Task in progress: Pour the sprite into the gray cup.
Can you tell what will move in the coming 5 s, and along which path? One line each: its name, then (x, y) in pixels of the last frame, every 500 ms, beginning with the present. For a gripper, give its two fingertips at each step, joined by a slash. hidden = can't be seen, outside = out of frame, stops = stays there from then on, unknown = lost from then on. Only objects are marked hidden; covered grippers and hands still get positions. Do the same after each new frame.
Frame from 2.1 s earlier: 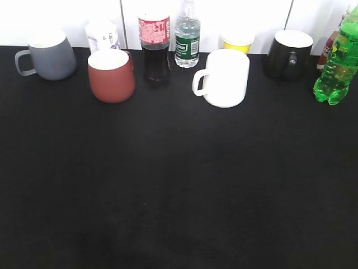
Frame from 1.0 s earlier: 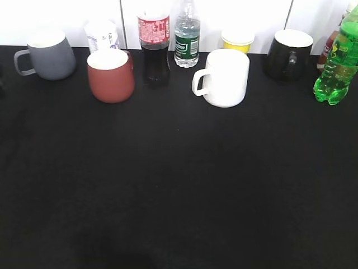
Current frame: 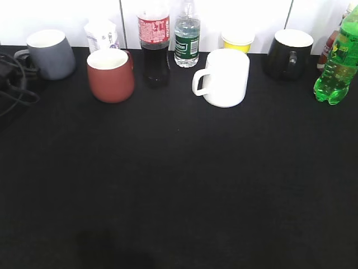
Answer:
gray mug: (50, 55) (39, 37) (63, 74) (83, 103) (83, 103) (85, 104) (99, 117) (124, 126) (151, 131) (168, 135) (170, 136)
green Sprite bottle: (340, 60) (340, 60) (340, 60) (340, 60) (340, 60) (346, 64) (319, 61) (287, 59) (262, 60) (248, 60) (253, 55)
robot's left gripper: (11, 62)/(27, 61) (12, 36)/(14, 36) (47, 75)/(50, 76) (54, 78)/(57, 79) (54, 77)/(57, 78) (54, 77)/(57, 78) (69, 84)/(71, 85) (149, 103)/(151, 105) (151, 107)/(153, 108) (147, 105)/(149, 107) (148, 105)/(150, 107)
robot's right gripper: outside outside outside outside (333, 66)/outside (326, 60)/(349, 60) (309, 60)/(337, 52) (233, 86)/(254, 68) (250, 75)/(264, 47) (251, 64)/(260, 35) (253, 50)/(260, 21)

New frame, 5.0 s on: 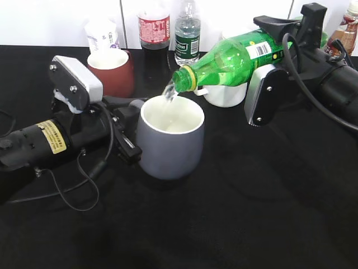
gray mug: (169, 137) (170, 133) (170, 133) (170, 132) (160, 117) (98, 82) (26, 49) (50, 66) (50, 68) stops
green Sprite bottle: (253, 55) (252, 54) (252, 53) (253, 47) (265, 41) (274, 43) (275, 43) (275, 43) (309, 44) (343, 45) (341, 57)
robot's left gripper: (148, 106)/(150, 108) (149, 101)/(151, 103) (149, 102)/(151, 103) (149, 101)/(151, 102) (145, 97)/(147, 99) (57, 46)/(59, 47) outside (22, 60)/(25, 61) (7, 69)/(22, 70) (49, 68)/(66, 74) (78, 88)/(95, 94)
robot's right gripper: (253, 50)/(260, 21) (251, 48)/(257, 19) (252, 45)/(257, 16) (249, 46)/(259, 15) (240, 46)/(265, 39) (243, 45)/(267, 40) (244, 45)/(268, 40) (244, 45)/(268, 40) (245, 44)/(269, 39) (329, 30)/(355, 30) (327, 57)/(349, 59)

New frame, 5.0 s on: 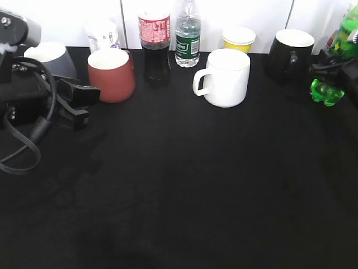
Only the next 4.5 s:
robot's left gripper: (78, 88)/(95, 95) (79, 87)/(96, 93) (77, 86)/(95, 92) (8, 141)/(25, 149) outside stops
robot's right gripper: (326, 58)/(347, 60) (315, 64)/(343, 65) (333, 83)/outside (345, 135)/outside outside stops

